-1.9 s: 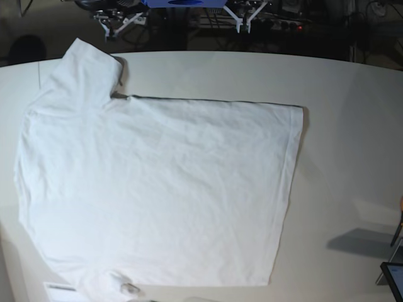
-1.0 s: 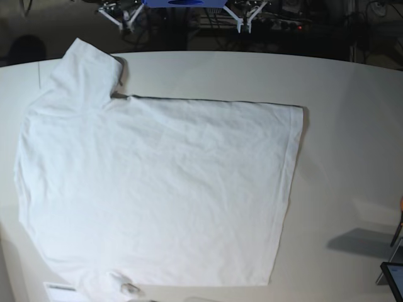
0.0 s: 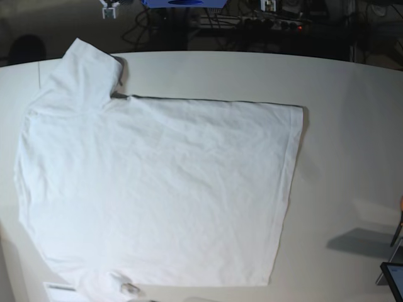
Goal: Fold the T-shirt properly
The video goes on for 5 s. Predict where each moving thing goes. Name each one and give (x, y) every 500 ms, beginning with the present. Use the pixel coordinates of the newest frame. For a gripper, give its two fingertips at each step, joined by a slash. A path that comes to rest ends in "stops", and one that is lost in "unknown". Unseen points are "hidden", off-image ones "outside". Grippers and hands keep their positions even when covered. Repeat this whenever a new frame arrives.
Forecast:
robot's left gripper: (258, 1)/(257, 1) (285, 11)/(285, 11) (310, 52)/(310, 52) (319, 76)/(319, 76) (319, 73)/(319, 73) (319, 75)/(319, 75) (318, 74)/(318, 74) (318, 69)/(318, 69) (331, 85)/(313, 86) (316, 96)/(301, 102) (292, 109)/(278, 116)
robot's right gripper: (130, 3)/(129, 3) (94, 2)/(93, 2) (75, 54)/(75, 54) (73, 76)/(63, 70) (62, 74)/(54, 65) (68, 72)/(60, 63) (80, 73)/(72, 65) (76, 91)/(68, 84) (77, 85)/(77, 85) stops

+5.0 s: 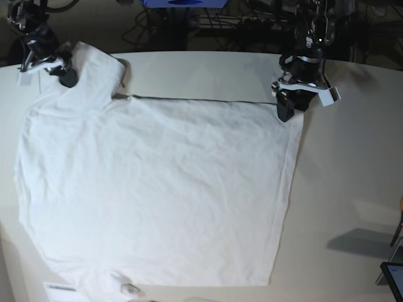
white T-shirt: (150, 182) (150, 182) (150, 179) (151, 169) (160, 163) (159, 174) (158, 184) (158, 189) (158, 192) stops
robot's left gripper: (292, 109)/(278, 116) (291, 118)/(280, 124) (284, 108)/(284, 108) (281, 92)/(280, 93) (302, 83)/(301, 83) (304, 96)/(303, 96) (309, 118)/(309, 118) (313, 132)/(312, 133) (311, 138)/(311, 138) (302, 152)/(301, 153) (303, 161)/(302, 162)
robot's right gripper: (77, 85)/(77, 84) (77, 84)/(77, 84) (73, 86)/(73, 85) (62, 71)/(62, 71) (67, 77)/(67, 77) (68, 104)/(67, 104) (44, 130)/(44, 130) (48, 143)/(47, 143) (56, 151)/(56, 150) (56, 154)/(55, 153) (57, 158)/(57, 158)

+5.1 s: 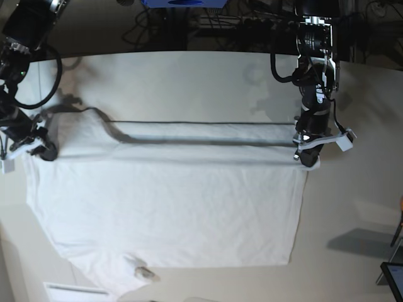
robot's left gripper: (302, 162)/(301, 163) (285, 171)/(284, 172) (279, 166)/(278, 176) (279, 181)/(279, 191) (287, 183)/(287, 192) (288, 179)/(289, 188) (289, 189)/(290, 198) (290, 188)/(291, 196) (291, 189)/(292, 197) stops
robot's right gripper: (57, 157)/(57, 157) (58, 158)/(57, 157) (58, 157)/(58, 157) (58, 157)/(58, 157) (65, 156)/(65, 156) (65, 164)/(65, 164) (68, 162)/(64, 160) (78, 167)/(71, 162) (79, 147)/(73, 140) (86, 154)/(85, 146) (81, 173)/(79, 165)

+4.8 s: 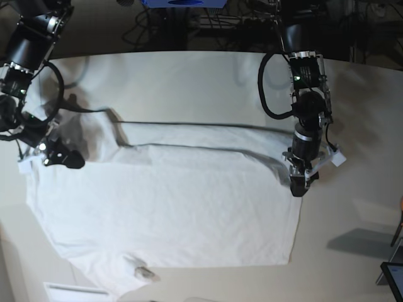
robot's left gripper: (293, 188)/(294, 197) (293, 185)/(294, 194) (290, 183)/(291, 192) (295, 182)/(296, 191) (299, 183)/(299, 192) (307, 188)/(307, 197) (314, 193)/(314, 201) (313, 173)/(311, 180) (312, 162)/(308, 169) stops
robot's right gripper: (84, 166)/(83, 157) (79, 180)/(76, 173) (77, 193)/(74, 188) (92, 200)/(87, 195) (91, 219)/(87, 214) (77, 222)/(71, 220) (68, 173)/(60, 172) (76, 143)/(67, 141) (91, 137)/(79, 133) (90, 147)/(78, 143) (84, 156)/(84, 156)

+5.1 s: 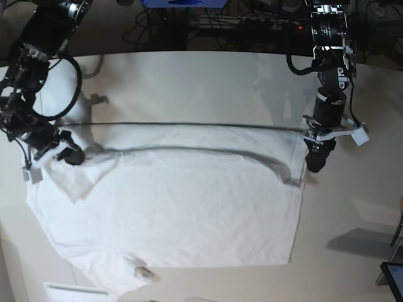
robot's left gripper: (312, 162)/(308, 169) (311, 160)/(308, 167) (310, 155)/(307, 162) (311, 158)/(307, 165) (294, 165)/(289, 171) (297, 165)/(290, 171) (309, 157)/(304, 164) (312, 161)/(307, 168) (275, 159)/(275, 159) (276, 150)/(276, 150) (278, 148)/(278, 148)
robot's right gripper: (84, 162)/(84, 161) (105, 180)/(105, 180) (119, 203)/(119, 203) (113, 207)/(113, 207) (91, 213)/(84, 209) (100, 193)/(90, 191) (157, 149)/(152, 151) (185, 132)/(185, 132) (194, 137)/(194, 137) (212, 139)/(212, 139) (208, 149)/(207, 149)

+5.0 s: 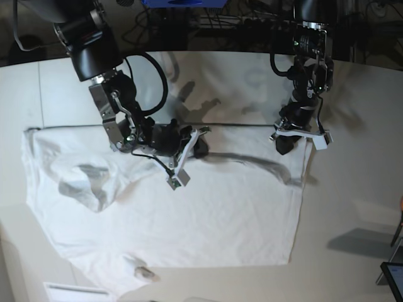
white T-shirt: (158, 198) (158, 198) (158, 198) (158, 198) (158, 198) (158, 197) (158, 191) (158, 186) (158, 178) (158, 175) (159, 174)
robot's left gripper: (278, 148)/(278, 148) (278, 147)/(278, 147) (277, 146)/(277, 146) (290, 168)/(290, 168) (291, 156)/(281, 158) (292, 158)/(282, 161) (287, 147)/(278, 149) (291, 133)/(281, 135) (292, 116)/(282, 118) (294, 129)/(285, 134) (296, 124)/(286, 127)
robot's right gripper: (208, 149)/(207, 149) (202, 168)/(202, 168) (194, 174)/(194, 174) (112, 174)/(111, 174) (79, 158)/(64, 160) (82, 165)/(68, 167) (69, 160)/(56, 160) (69, 149)/(56, 149) (69, 127)/(55, 128) stops

